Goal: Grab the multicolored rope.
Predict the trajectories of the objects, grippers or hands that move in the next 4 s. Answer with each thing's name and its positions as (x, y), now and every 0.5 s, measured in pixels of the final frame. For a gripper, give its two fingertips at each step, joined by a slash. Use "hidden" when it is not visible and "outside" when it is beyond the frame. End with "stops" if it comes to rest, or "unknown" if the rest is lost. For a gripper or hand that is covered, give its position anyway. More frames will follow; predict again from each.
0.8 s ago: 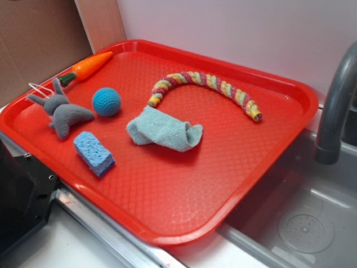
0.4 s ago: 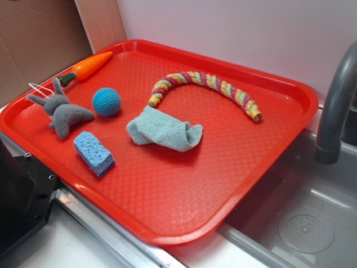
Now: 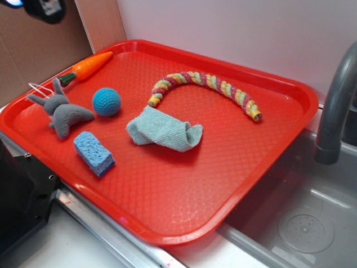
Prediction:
multicolored twisted rope: (207, 84) (207, 84) (207, 84) (207, 84) (207, 84) (202, 85) (193, 86) (168, 73) (147, 58)
robot's right gripper: (21, 5)/(53, 17) (74, 29)/(107, 42) (112, 56)/(143, 71) (141, 69)/(167, 85) (160, 79)/(179, 95) (167, 82)/(178, 91) (162, 86)/(170, 94) (127, 54)/(136, 63) (71, 27)/(82, 35)

